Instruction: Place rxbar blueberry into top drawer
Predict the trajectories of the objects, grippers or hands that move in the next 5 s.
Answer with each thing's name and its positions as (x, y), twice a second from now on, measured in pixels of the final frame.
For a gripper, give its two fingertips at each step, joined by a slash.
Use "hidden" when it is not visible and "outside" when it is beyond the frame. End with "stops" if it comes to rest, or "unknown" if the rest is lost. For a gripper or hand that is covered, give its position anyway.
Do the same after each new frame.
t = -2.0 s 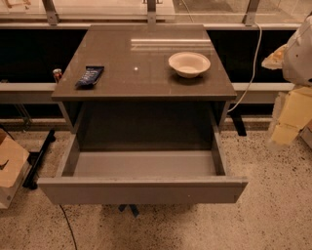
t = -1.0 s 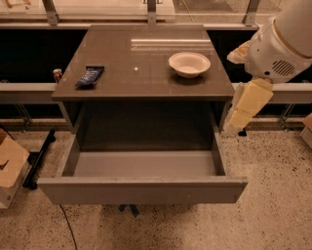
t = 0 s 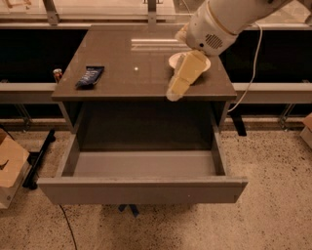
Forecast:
robot gripper: (172, 98)/(176, 36) (159, 94)/(166, 35) (146, 91)/(157, 34) (125, 88)/(139, 37) (109, 87)/(123, 41) (100, 87)/(113, 45) (90, 88)/(103, 48) (82, 90)/(95, 52) (77, 92)/(89, 56) (75, 92)/(87, 60) (79, 90)/(88, 64)

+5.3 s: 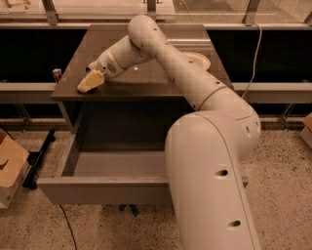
dark blue rxbar blueberry bar: (90, 77) (90, 79) (98, 78) (111, 76) (126, 85) (134, 108) (136, 124) (136, 137) (138, 144) (140, 148) (142, 153)
robot gripper: (81, 89)/(89, 67) (81, 88)/(87, 71) (90, 84)/(94, 70) (104, 81)/(107, 67) (118, 91)/(122, 76) (126, 115)/(130, 100) (129, 131)/(133, 117) (129, 142)/(134, 129) (131, 149)/(135, 136) (133, 153)/(137, 141) (135, 157)/(139, 146)

